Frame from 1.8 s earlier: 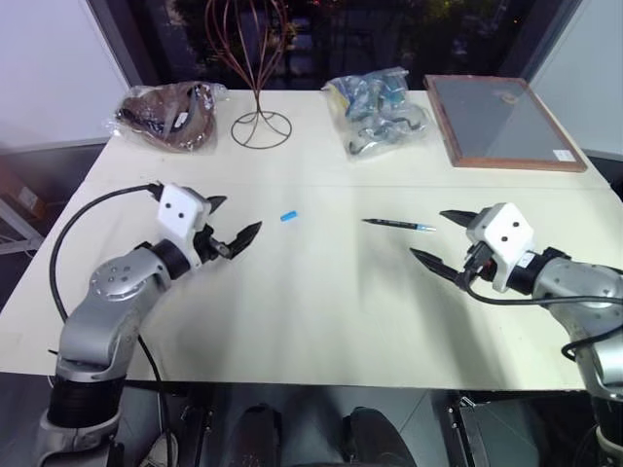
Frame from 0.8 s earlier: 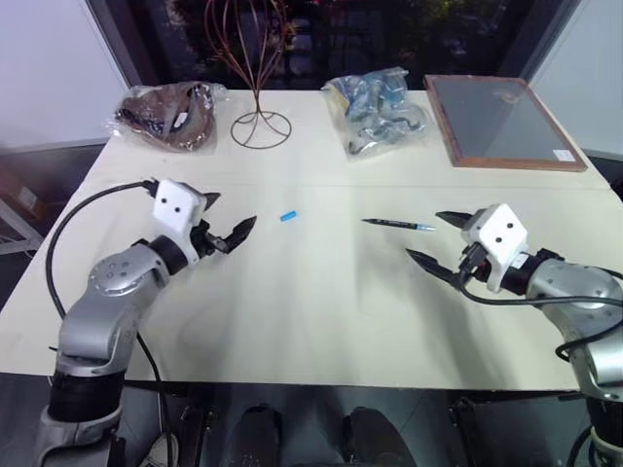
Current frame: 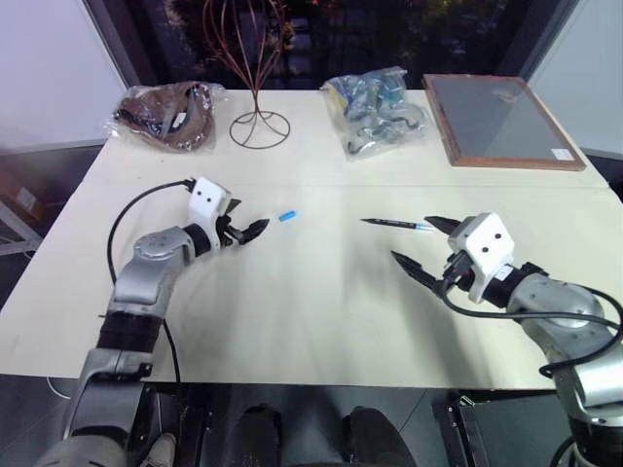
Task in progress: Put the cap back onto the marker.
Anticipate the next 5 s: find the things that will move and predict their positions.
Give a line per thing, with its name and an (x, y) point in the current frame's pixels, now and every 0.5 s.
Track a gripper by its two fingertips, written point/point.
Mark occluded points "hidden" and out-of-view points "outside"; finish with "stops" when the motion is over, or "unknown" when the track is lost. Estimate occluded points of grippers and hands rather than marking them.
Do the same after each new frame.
blue marker cap: (287, 216) (287, 216) (287, 216) (287, 216) (286, 213) (287, 208) (280, 217) (272, 233) (265, 229) (261, 225) (260, 223)
black marker: (397, 224) (397, 224) (397, 224) (397, 224) (397, 224) (397, 224) (390, 222) (383, 221) stops
left gripper: (241, 200)/(270, 219) (259, 201)/(280, 223) (267, 203)/(285, 227) (270, 203)/(289, 227) (279, 209)/(287, 219) (283, 207)/(287, 213) (276, 216)/(280, 223) (268, 233)/(271, 240) (261, 229)/(264, 237) (258, 225)/(262, 233) (256, 223)/(260, 230)
right gripper: (423, 218)/(390, 250) (402, 233)/(367, 259) (393, 236)/(357, 260) (396, 236)/(359, 259) (400, 237)/(362, 258) (399, 237)/(362, 259) (395, 220)/(368, 246) (386, 205)/(371, 235) (389, 208)/(375, 237) (389, 214)/(381, 228) (387, 217)/(385, 222)

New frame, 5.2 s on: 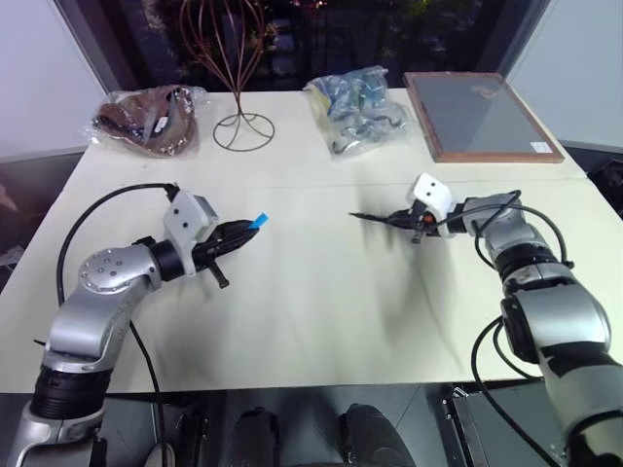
blue marker cap: (259, 222) (258, 220) (257, 219) (253, 221) (257, 215) (274, 214) (288, 231) (297, 235) stops
black marker: (384, 220) (384, 219) (382, 218) (381, 219) (375, 225) (369, 237) (363, 230) (349, 232) stops
left gripper: (255, 222)/(259, 230) (254, 220)/(258, 228) (254, 219)/(258, 228) (250, 221)/(255, 229) (253, 216)/(257, 223) (271, 213)/(274, 220) (285, 228)/(288, 235) (294, 233)/(295, 240) stops
right gripper: (387, 217)/(385, 222) (387, 215)/(385, 221) (392, 212)/(383, 226) (385, 218)/(382, 224) (380, 224)/(377, 230) (375, 234)/(373, 240) (372, 226)/(371, 233) (359, 227)/(358, 235) (353, 229)/(352, 236) stops

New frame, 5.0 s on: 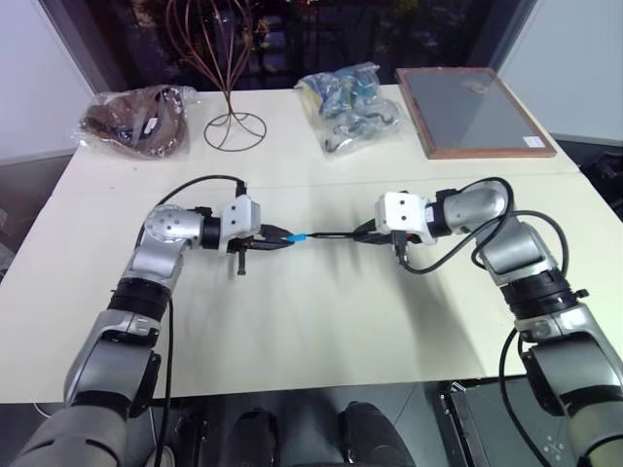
black marker: (345, 234) (339, 235) (334, 236) (331, 238) (330, 239) (330, 239) (330, 237) (329, 233) (327, 233) (325, 240) (327, 241)
right gripper: (352, 232)/(352, 239) (349, 232)/(349, 239) (346, 232)/(346, 239) (344, 233)/(344, 240) (343, 233)/(344, 241) (343, 233)/(343, 241) (343, 232)/(344, 239) (342, 229)/(343, 236) (339, 229)/(340, 236) (337, 235)/(338, 243) (335, 236)/(335, 244)

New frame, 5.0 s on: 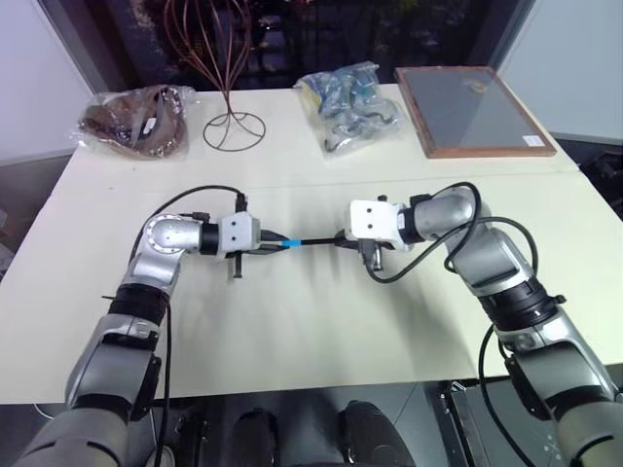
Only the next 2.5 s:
blue marker cap: (291, 243) (289, 244) (328, 208) (388, 154) (429, 214) (441, 224)
black marker: (327, 241) (325, 241) (362, 214) (411, 178) (436, 239) (451, 248)
left gripper: (288, 239)/(289, 247) (286, 240)/(287, 248) (276, 219)/(284, 239) (267, 205)/(283, 228) (269, 199)/(288, 219) (273, 210)/(291, 232)
right gripper: (335, 236)/(335, 244) (332, 237)/(332, 245) (370, 212)/(368, 219) (418, 183)/(414, 189) (438, 242)/(435, 249) (454, 246)/(440, 259)

